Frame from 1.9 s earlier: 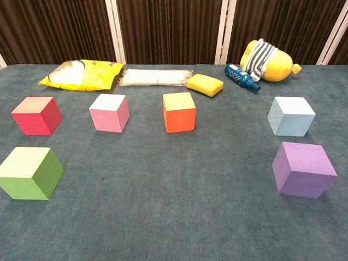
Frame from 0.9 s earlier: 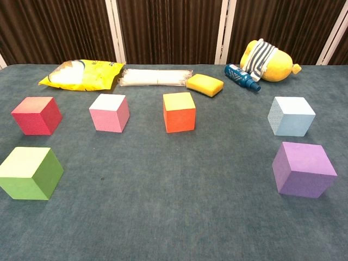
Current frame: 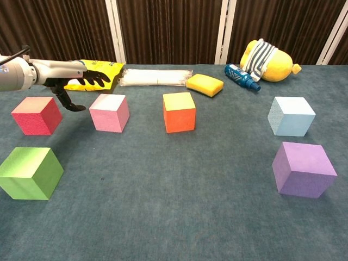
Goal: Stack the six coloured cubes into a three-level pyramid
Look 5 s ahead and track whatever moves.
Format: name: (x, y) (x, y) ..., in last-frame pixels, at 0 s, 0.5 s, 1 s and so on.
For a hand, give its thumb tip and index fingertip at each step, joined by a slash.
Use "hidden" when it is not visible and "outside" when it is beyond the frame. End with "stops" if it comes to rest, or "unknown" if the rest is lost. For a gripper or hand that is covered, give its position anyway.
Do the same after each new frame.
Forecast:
pink cube: (110, 113) (110, 113) (119, 109) (145, 108) (153, 108) (154, 111) (156, 112) stops
left robot hand: (85, 108)/(109, 81) (96, 116)/(119, 90) (110, 112)/(126, 91) (135, 111)/(151, 90) (145, 111)/(160, 90) (147, 114)/(161, 93) (149, 115)/(162, 94) (150, 115)/(163, 94) (150, 117)/(164, 93) (144, 112)/(160, 81) (107, 82)/(125, 44)

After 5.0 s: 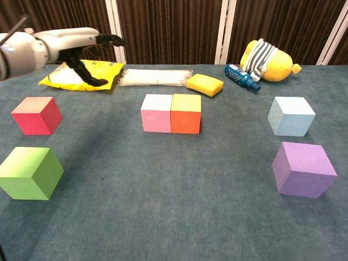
light blue cube: (291, 116) (291, 116) (290, 116) (280, 111) (244, 98) (222, 110) (216, 113) (214, 113) (211, 113) stops
left robot hand: (107, 82)/(125, 44) (94, 85)/(113, 47) (84, 86)/(105, 49) (79, 84)/(99, 46) (74, 86)/(96, 48) (74, 90)/(95, 53) (74, 94)/(95, 56) (76, 95)/(97, 57) (77, 97)/(98, 59) (77, 98)/(99, 61) (75, 95)/(97, 58)
right robot hand: outside outside (300, 125)/(288, 92) (284, 120)/(281, 91) (248, 106)/(245, 77) (224, 118)/(223, 90) (216, 121)/(216, 93) (215, 121)/(215, 93) (212, 122)/(212, 94) (210, 124)/(207, 93) (232, 117)/(224, 81)

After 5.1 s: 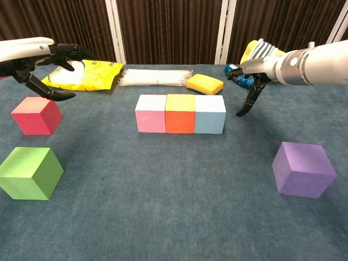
light blue cube: (210, 114) (210, 114) (203, 114) stops
red cube: (38, 115) (38, 115) (38, 115) (38, 115) (38, 115) (40, 113) (61, 96) (108, 70) (139, 79) (151, 85) (158, 88)
left robot hand: (75, 95)/(96, 58) (72, 97)/(93, 61) (63, 101)/(84, 65) (24, 110)/(47, 72) (17, 117)/(41, 85) (28, 118)/(47, 92) (51, 98)/(62, 76) (98, 72)/(108, 46) (133, 79)/(143, 55) (145, 85)/(154, 60) (153, 88)/(161, 65)
right robot hand: (238, 115)/(228, 78) (227, 114)/(219, 80) (221, 113)/(214, 79) (307, 80)/(290, 31) outside outside outside outside outside outside outside

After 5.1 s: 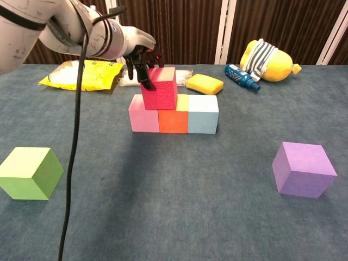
left robot hand: (154, 89)/(162, 66) (155, 88)/(163, 66) (154, 89)/(163, 66) (154, 90)/(163, 67) (154, 91)/(164, 63) (155, 92)/(165, 62) (146, 87)/(158, 55) (125, 68)/(139, 31) (84, 71)/(100, 31) (51, 104)/(74, 66) (47, 114)/(70, 77)
right robot hand: outside outside outside outside outside outside outside outside outside (346, 157)/(306, 108) (312, 183)/(282, 125)

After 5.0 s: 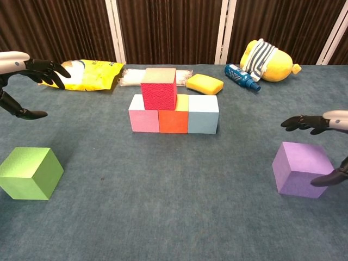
purple cube: (303, 170) (303, 170) (299, 143) (273, 86) (230, 67) (208, 79) (199, 83) (196, 85) (196, 85) (196, 85) (197, 81)
left robot hand: (47, 114)/(70, 77) (48, 114)/(71, 76) (49, 115)/(72, 77) (52, 114)/(72, 75) (53, 109)/(71, 69) (52, 110)/(70, 71) (50, 113)/(68, 73) stops
right robot hand: (312, 183)/(282, 125) (304, 184)/(284, 135) (301, 155)/(287, 114) (276, 94)/(264, 58) (232, 72)/(223, 41) (208, 84)/(201, 55) (199, 88)/(193, 60) (198, 91)/(191, 62) (200, 93)/(191, 62) (206, 96)/(198, 64) (205, 89)/(200, 59)

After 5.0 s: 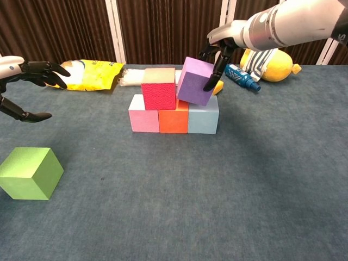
purple cube: (197, 81) (197, 85) (196, 87) (194, 88) stops
left robot hand: (51, 115)/(70, 75) (50, 117)/(69, 76) (50, 119)/(69, 78) (50, 120)/(69, 80) (51, 121)/(70, 80) (51, 122)/(69, 81) (52, 121)/(71, 80) (60, 115)/(81, 79) (88, 117)/(112, 84) (110, 116)/(135, 83) (118, 118)/(141, 85)
right robot hand: (205, 89)/(200, 59) (205, 92)/(197, 62) (204, 94)/(195, 65) (202, 95)/(193, 66) (203, 95)/(195, 66) (201, 97)/(193, 67) (202, 97)/(188, 64) (226, 82)/(214, 48) (226, 80)/(218, 48) (214, 84)/(210, 55) (212, 87)/(208, 58)

